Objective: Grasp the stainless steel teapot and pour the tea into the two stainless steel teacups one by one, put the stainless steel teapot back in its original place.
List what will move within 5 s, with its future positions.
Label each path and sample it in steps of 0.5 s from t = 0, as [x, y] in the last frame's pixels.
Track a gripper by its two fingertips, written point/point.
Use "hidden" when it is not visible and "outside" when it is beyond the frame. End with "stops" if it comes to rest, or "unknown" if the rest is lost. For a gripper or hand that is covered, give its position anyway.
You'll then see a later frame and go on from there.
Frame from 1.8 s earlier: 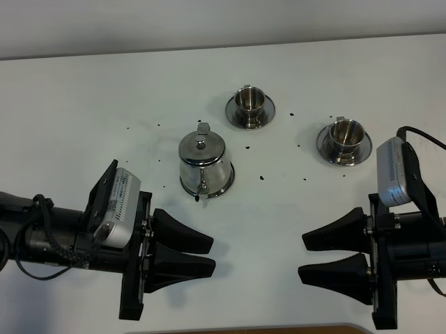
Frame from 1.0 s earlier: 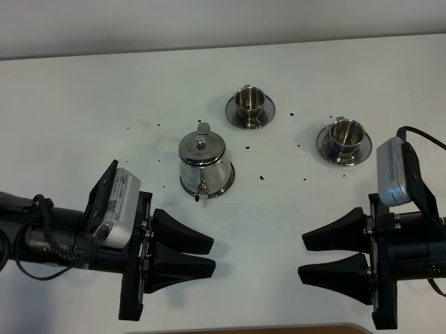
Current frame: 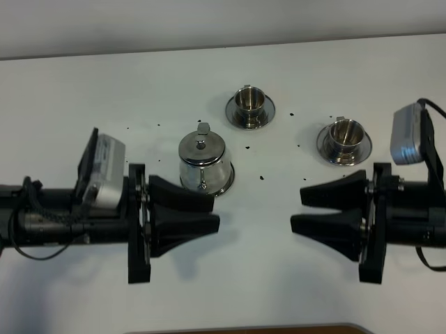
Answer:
left gripper: [213, 203]/[218, 223] [175, 168]/[178, 186] [137, 134]/[139, 150] [127, 134]/[124, 158] [121, 136]/[114, 167] [128, 141]/[118, 173] [127, 130]/[117, 163] [145, 98]/[134, 132] [197, 82]/[184, 111] [195, 99]/[201, 114] [189, 115]/[208, 122]

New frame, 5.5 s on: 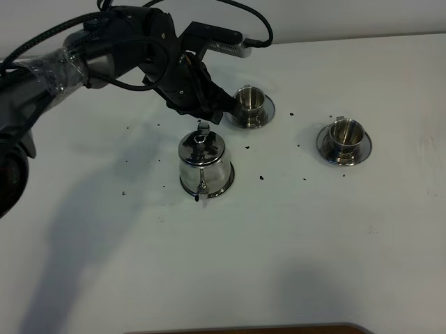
stainless steel teapot: [204, 163] [203, 161] [201, 163] [198, 167] [197, 169] stops
stainless steel teapot saucer: [207, 175] [206, 173] [203, 175] [200, 179] [198, 181] stops
left gripper: [198, 115]/[217, 122] [185, 119]/[204, 126] [171, 128]/[190, 134] [157, 143]/[177, 147] [147, 152]/[168, 158] [138, 146]/[161, 154] [142, 138]/[161, 144] [128, 159]/[143, 167] [123, 172]/[138, 182] [129, 172]/[145, 182] [138, 171]/[153, 181]

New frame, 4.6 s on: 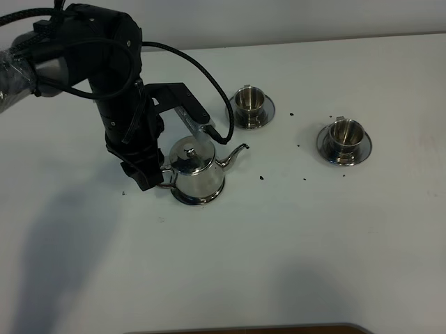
stainless steel teapot: [196, 170] [196, 170] [196, 170] [197, 168] [199, 166] [201, 165] [202, 166] [203, 167] [203, 163] [203, 159] [205, 154]
left gripper: [132, 171]/[147, 182] [140, 171]/[156, 181] [149, 172]/[165, 182] [153, 173]/[167, 182] [157, 175]/[168, 182] [160, 175]/[168, 181] [163, 176]/[168, 181] [164, 177]/[169, 182] [163, 173]/[168, 178] [162, 168]/[167, 173] [162, 164]/[167, 169]

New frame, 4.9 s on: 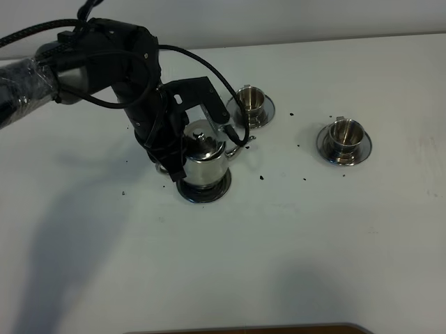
stainless steel teapot: [203, 155] [210, 146] [253, 117] [279, 103] [286, 105] [282, 104] [285, 105] [287, 103] stops
left gripper: [161, 165]/[166, 170] [168, 158]/[173, 162] [209, 127]/[214, 132] [241, 114]/[246, 119] [246, 112]/[251, 117] [245, 106]/[249, 111] [248, 103]/[252, 108] [251, 98]/[255, 103] [254, 92]/[257, 97] [256, 91]/[259, 96] [256, 88]/[260, 93]

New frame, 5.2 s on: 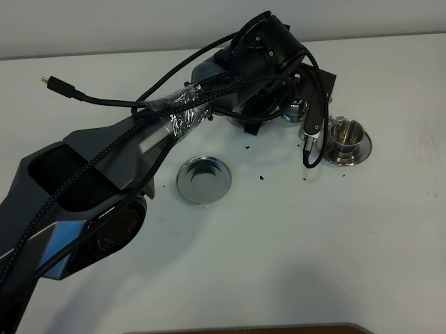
stainless steel teapot: [288, 99] [294, 94] [295, 91] [297, 88] [299, 85] [301, 82] [302, 81] [303, 80] [303, 80] [303, 80] [301, 86]
left gripper: [256, 86]/[260, 91] [266, 77]/[270, 82] [270, 72]/[273, 77] [273, 68]/[276, 73] [277, 64]/[279, 68] [280, 60]/[283, 65] [283, 58]/[286, 63] [284, 56]/[287, 61] [284, 56]/[287, 61] [284, 56]/[287, 61] [279, 64]/[282, 69]

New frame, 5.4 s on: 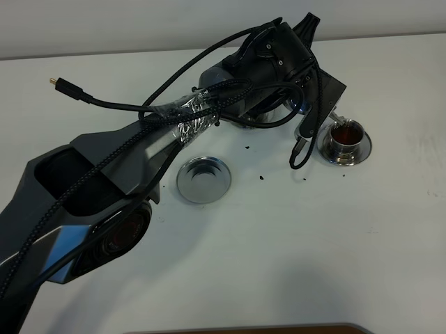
stainless steel teapot: [299, 91] [298, 94] [301, 101] [297, 111] [286, 97] [242, 64] [185, 74] [167, 81] [175, 78] [185, 75] [191, 74]
left gripper: [275, 71]/[277, 76] [266, 83]/[270, 88] [264, 103]/[268, 108] [260, 125]/[266, 129] [250, 116]/[255, 120] [205, 83]/[211, 88] [149, 91]/[154, 95] [130, 90]/[134, 95] [137, 80]/[141, 85] [149, 72]/[152, 77] [155, 68]/[158, 72]

